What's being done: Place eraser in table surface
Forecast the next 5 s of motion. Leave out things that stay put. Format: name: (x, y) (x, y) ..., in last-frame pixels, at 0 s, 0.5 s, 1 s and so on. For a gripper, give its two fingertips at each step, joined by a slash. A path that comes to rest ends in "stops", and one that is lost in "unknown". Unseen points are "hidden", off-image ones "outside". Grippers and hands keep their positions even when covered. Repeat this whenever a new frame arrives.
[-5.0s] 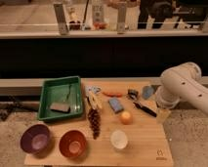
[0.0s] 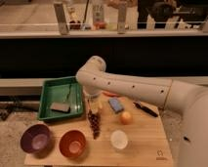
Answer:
robot's right gripper: (95, 110)/(88, 90) (91, 108)/(84, 89) (88, 109)/(81, 89) (83, 108)/(76, 89) (80, 108)/(74, 89) (78, 108)/(72, 89) (76, 108)/(70, 89) (72, 107)/(65, 90) (71, 108)/(64, 90) (70, 108)/(63, 91) (70, 108)/(62, 92)

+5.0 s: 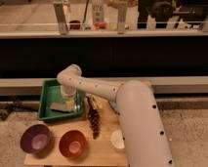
grey board eraser: (60, 108) (60, 107) (59, 107) (59, 107) (58, 106) (58, 106) (57, 106) (56, 105) (56, 105) stops
robot's right gripper: (70, 108)/(62, 92) (70, 108)/(62, 92) (69, 108)/(62, 93) (69, 108)/(62, 93) (68, 108)/(62, 93) (67, 107)/(62, 94) (66, 104)/(63, 96) (63, 99)/(63, 98) (63, 99)/(62, 95) (62, 98)/(61, 94) (61, 98)/(60, 95)

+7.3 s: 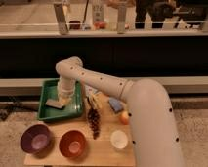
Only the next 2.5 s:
robot's right gripper: (63, 105)/(61, 102) (64, 105)/(57, 93) (62, 105)/(56, 89) (61, 108)/(58, 91) (60, 111)/(57, 98) (59, 106)/(58, 103)

